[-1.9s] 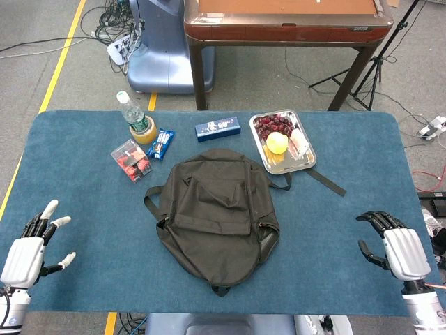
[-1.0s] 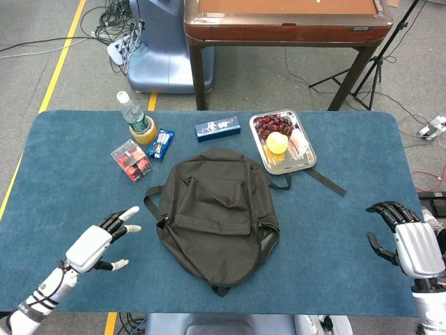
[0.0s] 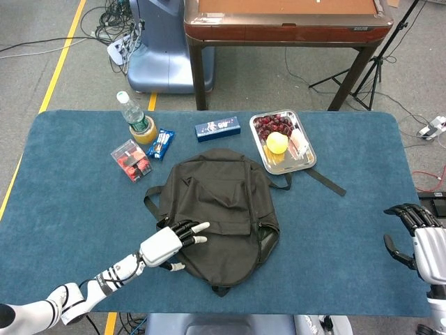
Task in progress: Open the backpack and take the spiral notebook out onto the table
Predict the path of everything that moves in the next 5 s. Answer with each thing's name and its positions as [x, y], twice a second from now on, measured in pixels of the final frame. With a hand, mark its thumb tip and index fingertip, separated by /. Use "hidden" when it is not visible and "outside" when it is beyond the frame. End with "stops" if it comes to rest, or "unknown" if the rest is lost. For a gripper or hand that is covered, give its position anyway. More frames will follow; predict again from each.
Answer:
left robot hand: [184, 266]/[206, 239] [195, 266]/[217, 241] [204, 265]/[220, 247] [200, 252]/[213, 238] [193, 224]/[203, 209] [195, 212]/[202, 199] [196, 206]/[203, 195] [195, 202]/[201, 191] [192, 199]/[197, 188] [189, 198]/[194, 186] [188, 198]/[193, 186]
right robot hand: [385, 236]/[384, 211] [390, 237]/[389, 212] [394, 237]/[394, 211] [390, 237]/[389, 212] [333, 258]/[323, 236] [284, 273]/[274, 249] [256, 262]/[242, 242] [241, 248]/[227, 234] [233, 240]/[220, 228] [231, 237]/[219, 225] [228, 234]/[215, 221]

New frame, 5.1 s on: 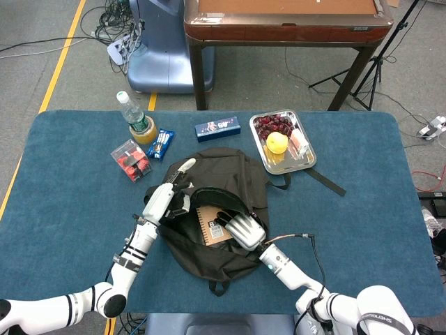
brown spiral notebook: [221, 217] [217, 211] [217, 209] [216, 213] [219, 226] [231, 238] [263, 235] [299, 218] [300, 205] [284, 196] [281, 197]
left robot hand: [187, 198]/[193, 186] [186, 196]/[192, 184] [187, 195]/[192, 183] [186, 192]/[191, 181] [186, 190]/[190, 178] [186, 189]/[191, 176] [183, 188]/[188, 176] [180, 195]/[189, 185] [179, 200]/[192, 187] [176, 205]/[184, 174] [164, 207]/[166, 170]
right robot hand: [227, 234]/[215, 221] [222, 228]/[210, 216] [224, 223]/[215, 214] [223, 227]/[214, 219] [224, 237]/[214, 229] [233, 244]/[222, 233] [269, 229]/[255, 211] [311, 202]/[302, 190] [306, 184]/[297, 172] [293, 173]/[284, 151] [306, 177]/[300, 142]

